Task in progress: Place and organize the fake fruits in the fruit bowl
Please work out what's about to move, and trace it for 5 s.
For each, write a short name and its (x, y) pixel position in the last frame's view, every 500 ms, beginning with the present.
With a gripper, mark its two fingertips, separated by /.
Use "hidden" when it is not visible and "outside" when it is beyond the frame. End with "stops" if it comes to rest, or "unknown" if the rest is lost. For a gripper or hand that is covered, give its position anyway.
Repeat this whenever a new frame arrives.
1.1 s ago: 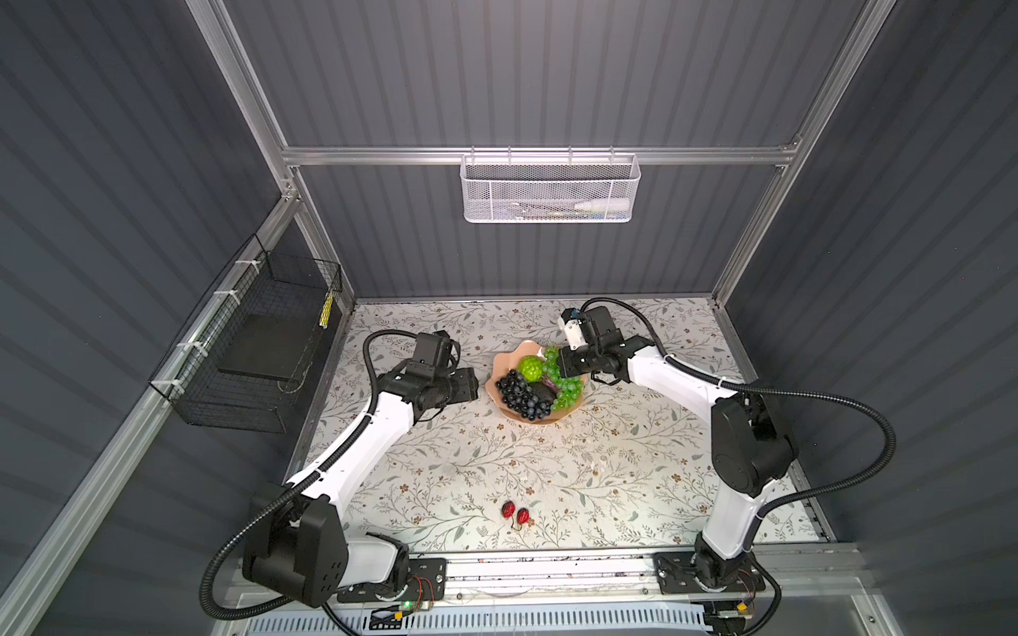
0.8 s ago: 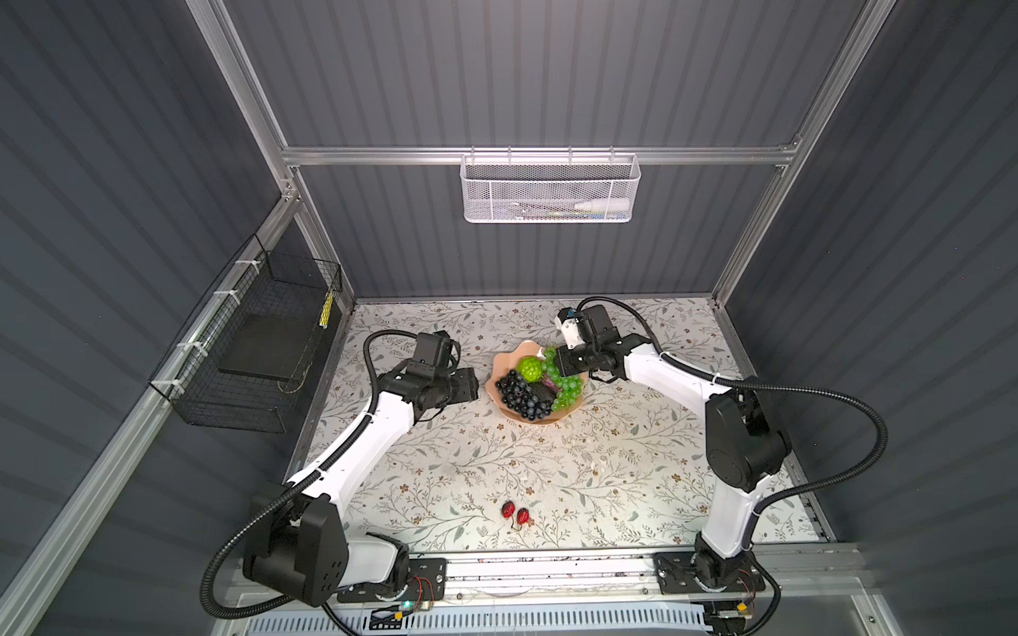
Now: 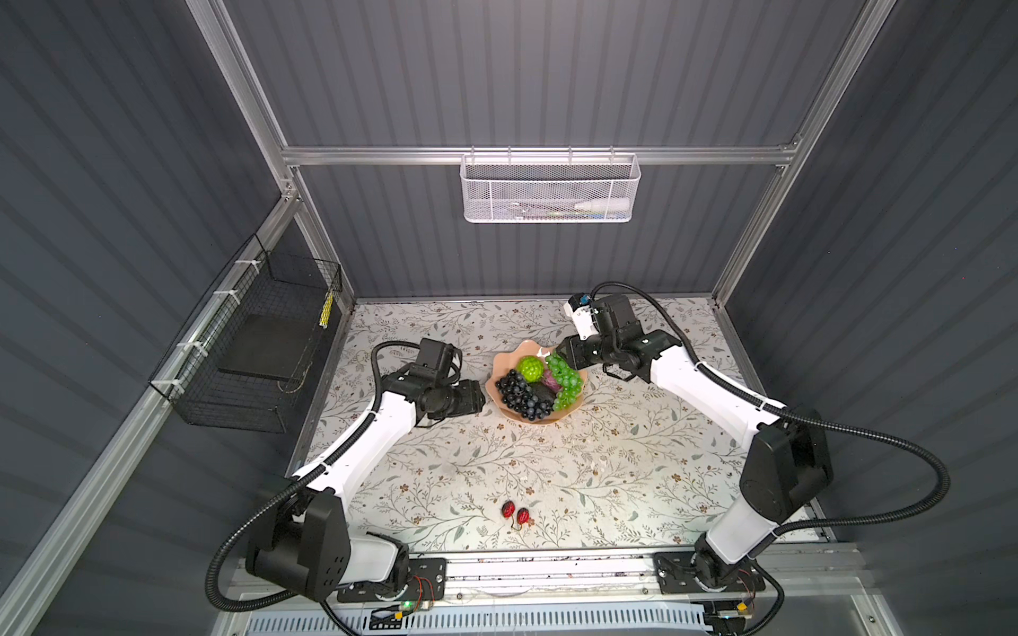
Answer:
pair of red cherries: (515, 514) (515, 514) (515, 514) (515, 514) (515, 514) (515, 514) (515, 514) (515, 514) hidden (536, 502) (530, 486)
robot's left gripper: (460, 402)/(484, 398) (463, 410)/(487, 406) (463, 412)/(487, 408) (464, 409)/(488, 405) (463, 413)/(487, 409) (496, 469)/(521, 472) (504, 511)/(527, 514) (513, 515)/(528, 515) (517, 519)/(521, 519) (528, 499)/(531, 499) (538, 425)/(541, 426)
robot's right gripper: (556, 351)/(568, 347) (575, 360)/(582, 358) (564, 353)/(570, 351) (558, 357)/(564, 355) (555, 351)/(570, 347) (566, 358)/(585, 353) (565, 382)/(583, 379) stops

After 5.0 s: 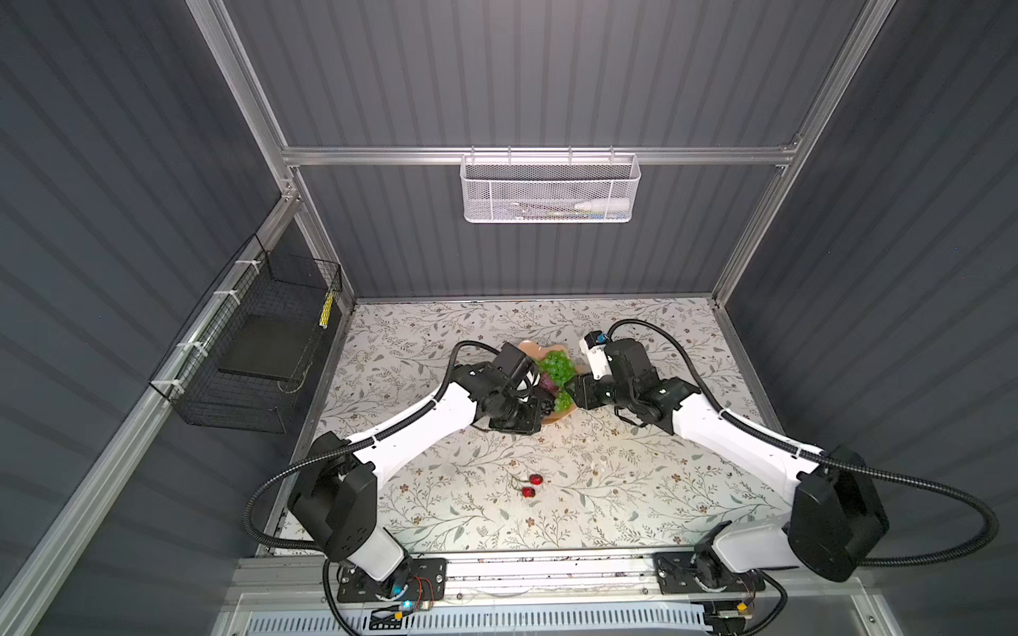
pair of red cherries: (530, 485) (531, 487) (531, 487) (532, 480) (535, 450) (548, 399) (549, 390) stops
robot's left gripper: (536, 426)/(542, 427) (506, 471)/(528, 472) (512, 481)/(531, 481) (523, 478)/(525, 478) (526, 456)/(526, 456) (542, 389)/(543, 389) (545, 384)/(545, 384) (542, 382)/(555, 384) (476, 364)/(517, 367) (387, 387)/(426, 380) (386, 392)/(424, 386)
robot's right gripper: (565, 387)/(582, 382) (565, 395)/(582, 391) (563, 399)/(580, 396) (562, 401)/(579, 397) (562, 400)/(579, 396) (565, 395)/(583, 391) (571, 397)/(589, 393) (569, 399)/(588, 395) (578, 392)/(614, 383) (656, 358)/(698, 356) (658, 389)/(698, 391)

